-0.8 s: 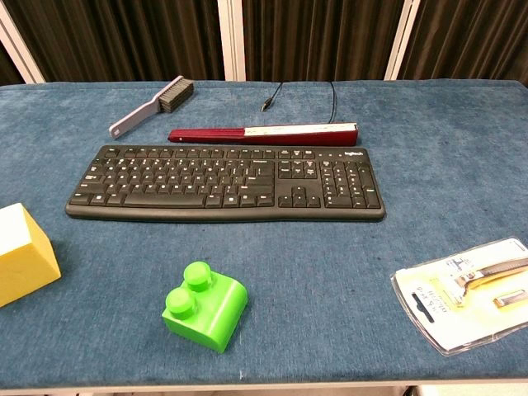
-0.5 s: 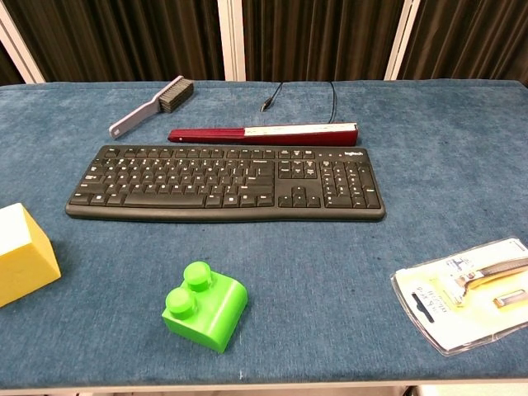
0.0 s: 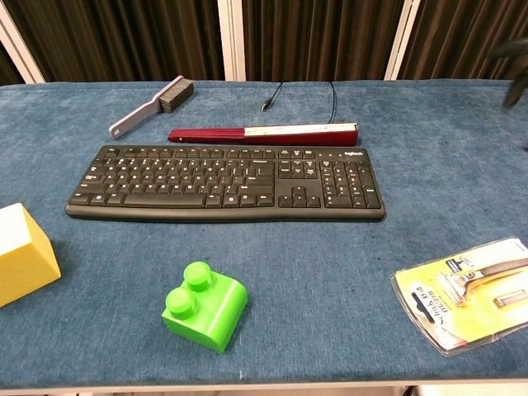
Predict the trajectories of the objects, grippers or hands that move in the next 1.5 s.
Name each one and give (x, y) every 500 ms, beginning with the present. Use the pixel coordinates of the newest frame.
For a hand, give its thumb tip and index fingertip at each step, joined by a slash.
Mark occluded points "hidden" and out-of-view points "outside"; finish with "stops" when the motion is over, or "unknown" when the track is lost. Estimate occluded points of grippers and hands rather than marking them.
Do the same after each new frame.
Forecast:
right robot hand: (506, 106)/(490, 57) (361, 153)/(323, 133) (309, 179)/(273, 165) (285, 195)/(257, 182)

